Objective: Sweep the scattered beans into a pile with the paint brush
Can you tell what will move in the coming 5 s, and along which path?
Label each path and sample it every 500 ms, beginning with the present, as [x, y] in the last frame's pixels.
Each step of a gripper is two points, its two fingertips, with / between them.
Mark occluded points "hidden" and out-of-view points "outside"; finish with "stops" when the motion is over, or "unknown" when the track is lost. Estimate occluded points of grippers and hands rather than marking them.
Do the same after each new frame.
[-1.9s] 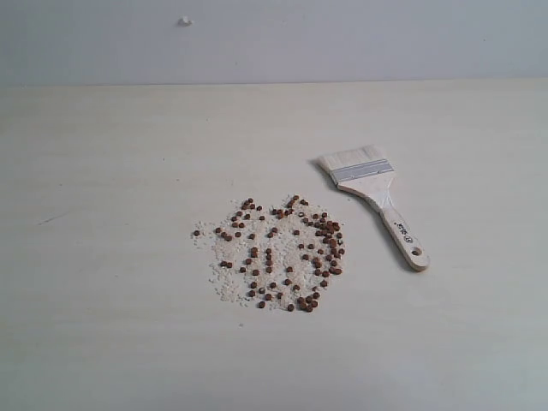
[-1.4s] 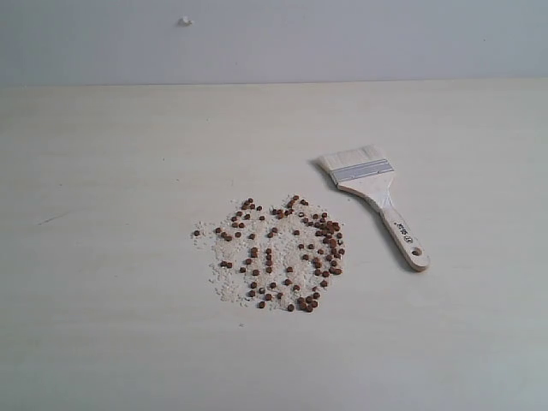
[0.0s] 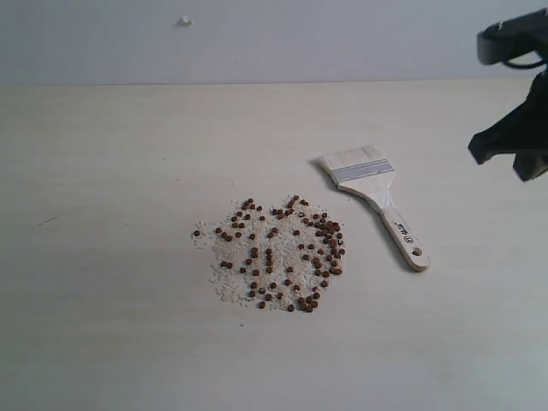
wooden paint brush: [375, 195] [375, 195] [375, 195] [375, 195] [375, 195] [376, 192] [378, 186] [383, 167] [379, 165] [359, 175] [353, 175]
robot's left gripper: outside outside outside outside outside outside outside outside outside outside [85, 22]/[130, 119]
robot's right gripper: [524, 170]/[524, 170] [441, 199]/[441, 199] [364, 188]/[392, 178] [359, 214]/[394, 204] [366, 212]/[401, 200] [369, 216]/[397, 207] [376, 214]/[394, 208] [384, 176]/[403, 168] [394, 193]/[411, 183] [371, 192]/[386, 183] [365, 192]/[381, 183]

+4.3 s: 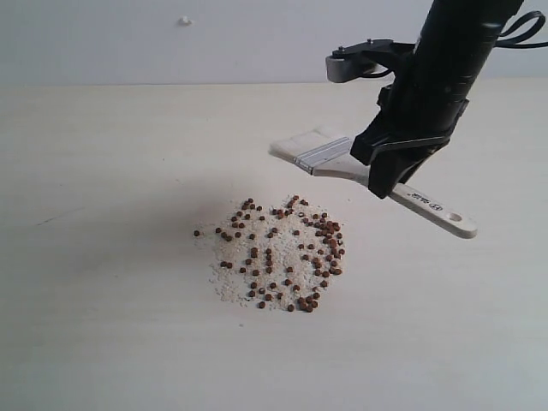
wooden paint brush: [361, 175] [356, 175] [350, 175] [344, 176] [339, 176] [339, 176] [337, 176] [331, 173] [309, 157] [246, 112] [183, 67]
robot's left gripper: outside outside [224, 112]/[220, 182] [316, 133]/[299, 193] [322, 103]/[312, 166] [317, 116]/[305, 175] [334, 138]/[321, 185] [327, 159]/[324, 171] [320, 162]/[318, 173] [246, 133]/[249, 143] [195, 81]/[199, 88]
robot's right gripper: [375, 192]/[391, 183] [370, 192]/[386, 183] [357, 192]/[372, 183] [351, 191]/[366, 183] [348, 191]/[363, 183] [347, 191]/[363, 183] [347, 191]/[363, 183] [339, 190]/[355, 183] [325, 157]/[355, 144] outside [278, 28]/outside

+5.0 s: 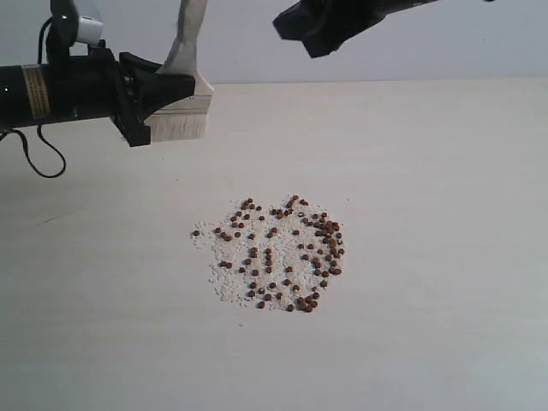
wooden paint brush: [183, 67] [183, 65] [183, 64] [187, 64] [196, 64] [205, 65] [251, 51] [296, 36] [386, 13] [450, 16] [490, 32]
robot's left gripper: [195, 81]/[199, 88] [192, 76]/[195, 83] [193, 76]/[196, 83] [212, 71]/[215, 78] [218, 75]/[221, 82] [226, 73]/[229, 80] [220, 54]/[228, 66] [186, 14]/[214, 45] [155, 18]/[155, 18] outside outside
robot's right gripper: [278, 28]/outside [206, 54]/[228, 21] [181, 56]/[194, 27] [179, 48]/[192, 21] [170, 15]/outside [174, 30]/[185, 14] [184, 19]/[190, 13] [259, 14]/[266, 9] outside outside outside

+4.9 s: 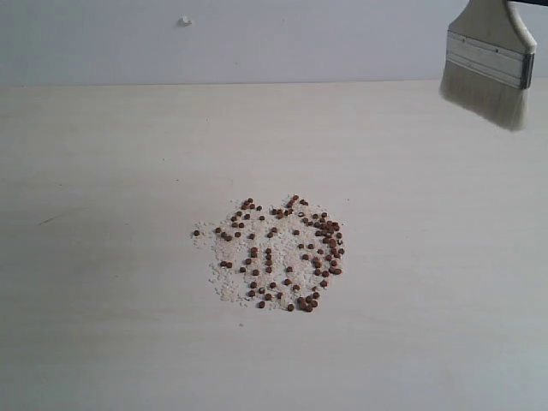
wooden paint brush: [489, 33] [495, 29] [502, 25] [508, 27] [511, 57] [467, 92] [391, 132] [316, 171] [335, 136] [350, 131] [310, 146]
robot's right gripper: outside outside outside outside outside [445, 77]/[459, 72] [393, 151]/[404, 149] [305, 134]/[314, 134] [310, 102]/[321, 101] [352, 103]/[361, 98] [288, 124]/[296, 118]

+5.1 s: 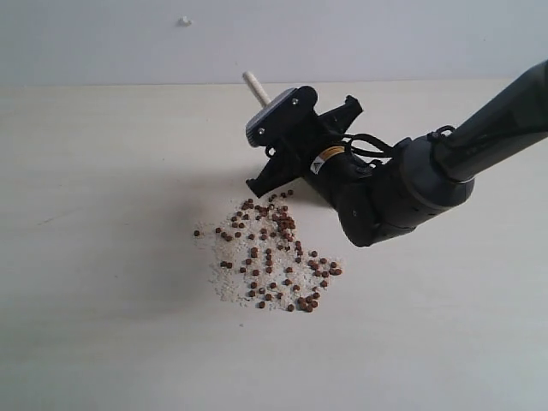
wooden paint brush: [298, 147] [247, 171] [246, 180] [240, 135] [228, 129] [205, 157] [200, 187] [229, 182] [200, 133] [218, 174] [220, 205]
brown beans and white grains: [267, 254] [267, 257] [267, 260] [267, 260] [267, 260] [267, 260] [271, 260] [278, 259] stops
robot's right gripper: [274, 127]/[280, 121] [213, 159]/[218, 152] [210, 171]/[215, 163] [222, 87]/[230, 80] [209, 74]/[219, 71] [177, 101]/[189, 103] [211, 149]/[221, 151] [233, 144]/[243, 144] [200, 92]/[212, 92] [176, 173]/[187, 170] [218, 165]/[229, 162]

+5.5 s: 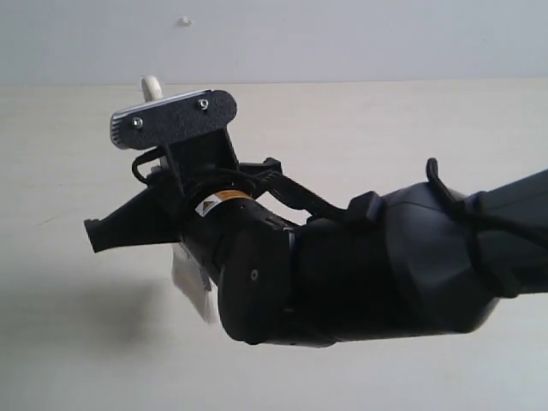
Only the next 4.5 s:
wooden paint brush: [178, 210] [226, 241] [221, 228] [221, 296] [224, 385] [235, 335] [246, 285] [247, 238] [267, 195] [277, 190]
robot's right gripper: [159, 177]/[171, 173] [210, 216]/[220, 211] [208, 192]/[219, 186] [151, 267]/[161, 254] [131, 394]/[134, 372] [212, 276]/[216, 261] [243, 259]/[246, 249] [213, 221]/[216, 212] [237, 177]/[240, 170] [237, 179]/[238, 170]

